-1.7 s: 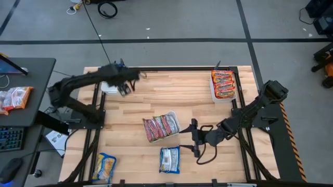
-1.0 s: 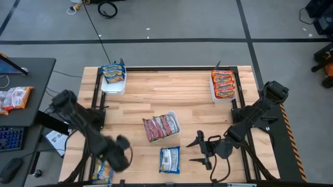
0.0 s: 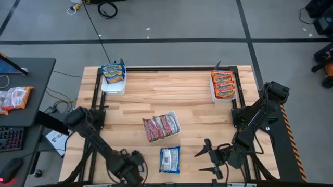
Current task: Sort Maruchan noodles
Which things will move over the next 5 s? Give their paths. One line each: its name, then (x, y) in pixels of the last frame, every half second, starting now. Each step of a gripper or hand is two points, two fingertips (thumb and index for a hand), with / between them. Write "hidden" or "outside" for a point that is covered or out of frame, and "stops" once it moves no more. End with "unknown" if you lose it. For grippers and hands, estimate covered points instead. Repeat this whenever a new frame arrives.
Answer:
blue noodle packet with yellow picture: (130, 166) (132, 163) (133, 164) (133, 167) (133, 168) (129, 161) (127, 156) hidden hidden (115, 75) (114, 79)
robot's left gripper: (128, 165)/(133, 175) (129, 147)/(133, 157) (133, 145)/(134, 155) (133, 155)/(134, 165) (134, 154)/(134, 164) (134, 158)/(133, 164) (123, 145)/(123, 145) (122, 92)/(122, 93) (112, 69)/(112, 69) (108, 66)/(108, 66) (111, 73)/(112, 73)
robot's right gripper: (198, 170)/(194, 157) (196, 169)/(192, 155) (199, 170)/(195, 157) (195, 166)/(191, 154) (196, 164)/(192, 152) (200, 162)/(196, 150) (204, 147)/(201, 136) (204, 144)/(201, 134) (205, 146)/(202, 136) (209, 146)/(206, 137) (210, 147)/(207, 138)

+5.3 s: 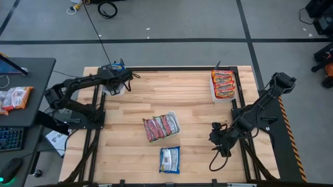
blue noodle packet with white label: (170, 160) (170, 160) (170, 160) (170, 160) (170, 160) (170, 160) (170, 160) (168, 162) (169, 166) (175, 156) (180, 133)
robot's left gripper: (109, 77)/(109, 77) (109, 78)/(109, 78) (108, 76)/(109, 79) (112, 73)/(115, 80) (129, 100)/(134, 108) (149, 127)/(150, 137) (150, 146)/(148, 159) (153, 146)/(152, 159) (161, 146)/(160, 158) (171, 150)/(170, 163) (178, 130)/(179, 143)
robot's right gripper: (212, 150)/(209, 140) (213, 149)/(211, 140) (211, 144)/(209, 135) (210, 145)/(208, 135) (206, 142)/(204, 132) (194, 164)/(192, 155) (188, 164)/(183, 157) (177, 161)/(175, 157) (176, 172)/(176, 171) (176, 154)/(176, 153) (186, 129)/(186, 129)

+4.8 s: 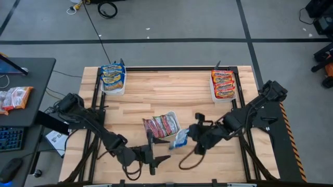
blue noodle packet with yellow picture: (112, 83) (112, 83) (112, 83) (112, 83) (113, 83) (115, 83) (120, 84) (134, 82) stops
blue noodle packet with white label: (180, 139) (180, 125) (180, 110) (155, 98) (119, 81) (118, 78) (123, 81) (135, 74) (132, 76) (133, 79) (132, 80)
white plastic bin: (113, 83) (113, 83) (113, 83) (113, 83) (113, 83) (115, 83) (119, 84) (131, 82) stops
blue noodle packet: (113, 76) (113, 76) (113, 76) (113, 76) (113, 76) (114, 76) (118, 76) (126, 76) stops
blue noodle packet: (113, 71) (113, 71) (113, 71) (113, 71) (113, 71) (114, 71) (116, 71) (123, 72) stops
robot's left gripper: (171, 141)/(172, 154) (185, 113)/(188, 126) (186, 100)/(187, 110) (165, 96)/(165, 97) (115, 81)/(115, 82) (117, 77)/(117, 77) (125, 78)/(125, 78) (138, 69)/(138, 69) (134, 74)/(134, 74) (136, 77)/(137, 78) (132, 82)/(133, 82)
robot's right gripper: (185, 136)/(185, 136) (188, 118)/(188, 118) (186, 108)/(186, 108) (186, 105)/(188, 99) (184, 120)/(186, 113) (184, 126)/(185, 119) (184, 128)/(185, 120) (183, 126)/(184, 118) (185, 129)/(185, 122) (182, 126)/(183, 119) (182, 127)/(182, 119)

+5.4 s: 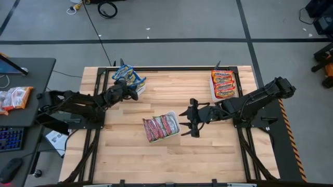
blue noodle packet with yellow picture: (132, 81) (132, 81) hidden (131, 82) (119, 81) stops
blue noodle packet with white label: (133, 84) (134, 85) (135, 86) (134, 86) (120, 86) (117, 86) stops
white plastic bin: (131, 83) (131, 84) (131, 84) (131, 84) (119, 84) stops
blue noodle packet: (127, 76) (127, 76) hidden (127, 76) (118, 76) stops
blue noodle packet: (124, 72) (124, 72) (124, 72) (124, 73) (116, 71) stops
robot's left gripper: (136, 86)/(137, 86) (132, 84)/(136, 86) (139, 74)/(145, 78) (153, 78)/(159, 83) (132, 87)/(136, 92) (133, 88)/(138, 94) (146, 103)/(147, 107) (144, 101)/(145, 104) (132, 103)/(132, 105) (128, 103)/(128, 105) (130, 102)/(130, 104)
robot's right gripper: (179, 124)/(179, 116) (178, 120)/(179, 113) (180, 114)/(180, 107) (181, 118)/(181, 111) (184, 123)/(184, 115) (183, 129)/(182, 122) (186, 115)/(185, 112) (188, 107)/(188, 105) (207, 98)/(207, 96) (214, 100)/(214, 98) (206, 106)/(206, 104)

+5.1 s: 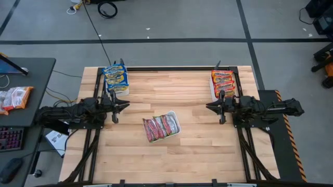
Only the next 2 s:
human hand: outside outside (1, 173)/(15, 162) (0, 173)/(9, 167) (0, 174)/(8, 168)

